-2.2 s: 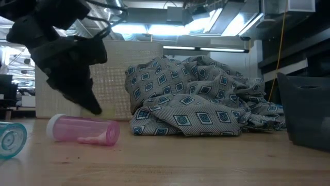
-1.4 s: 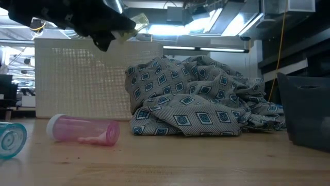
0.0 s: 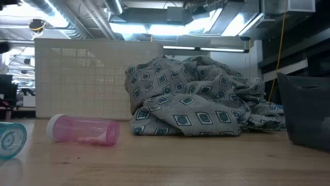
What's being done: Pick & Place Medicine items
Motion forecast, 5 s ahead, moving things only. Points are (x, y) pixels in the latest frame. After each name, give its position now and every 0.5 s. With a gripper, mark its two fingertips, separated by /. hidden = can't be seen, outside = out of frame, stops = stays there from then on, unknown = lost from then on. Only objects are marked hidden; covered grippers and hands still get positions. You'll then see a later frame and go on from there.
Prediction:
left gripper: outside outside outside outside outside (59, 66)/(84, 45) (47, 86)/(66, 67) (0, 138)/(7, 131) (0, 146)/(0, 137) stops

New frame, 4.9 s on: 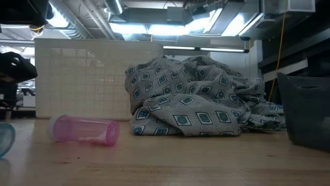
left gripper: (0, 146)/(0, 137) outside outside outside outside outside outside outside outside (83, 62)/(87, 58) (91, 70)/(97, 65)

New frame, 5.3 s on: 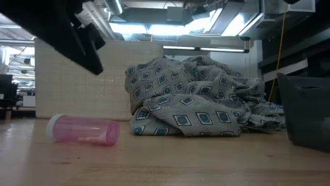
pink pill bottle with white cap: (83, 130) (83, 130) (85, 130) (30, 28) hidden hidden hidden hidden hidden hidden hidden
left gripper: (96, 74)/(102, 70) (70, 120)/(93, 121) (69, 143)/(88, 136) (9, 30)/(34, 44) outside outside outside outside outside (36, 42)/(38, 40) (85, 24)/(88, 21)

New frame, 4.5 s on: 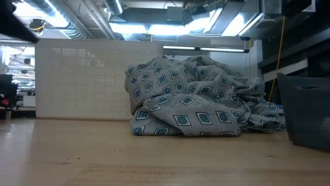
left gripper: (36, 42)/(38, 40) (85, 24)/(88, 21) outside (178, 10)/(174, 6) (185, 28)/(183, 22) (193, 50)/(194, 42) (201, 29)/(195, 31) (181, 47)/(174, 46) (165, 61)/(157, 58) (160, 81)/(148, 77) (169, 104)/(160, 99)
right gripper: outside outside outside outside outside outside (242, 5)/(244, 8) (235, 4)/(237, 7) (234, 5)/(235, 8) stops

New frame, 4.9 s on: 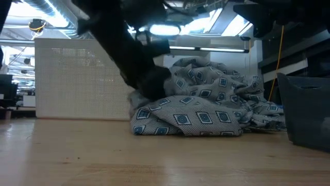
grey cloth with blue diamond pattern: (200, 101) (214, 101) (212, 84) (199, 53) (174, 32) (147, 24) (129, 24) (120, 27) (114, 50) (114, 68) (114, 72)
left gripper: (166, 105)/(156, 100) (183, 100)/(177, 96) (180, 54)/(177, 51) outside outside outside outside (115, 6)/(112, 5) (115, 27)/(110, 26) outside outside
right gripper: (233, 7)/(235, 10) (231, 10)/(232, 13) (230, 11)/(232, 14) (225, 2)/(227, 5) (222, 0)/(224, 1) (222, 0)/(224, 1) (221, 0)/(223, 1) (222, 0)/(224, 1) (222, 0)/(224, 0) (222, 1)/(224, 2) (222, 3)/(224, 5)

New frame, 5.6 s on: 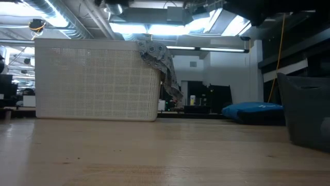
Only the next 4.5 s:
right gripper: (223, 5)/(224, 9) (193, 49)/(196, 51) (174, 81)/(177, 82) (173, 90)/(176, 91) (175, 88)/(177, 89) (176, 87)/(178, 88) (180, 48)/(182, 49) (168, 3)/(171, 4) (130, 17)/(132, 19) (118, 27)/(121, 29)

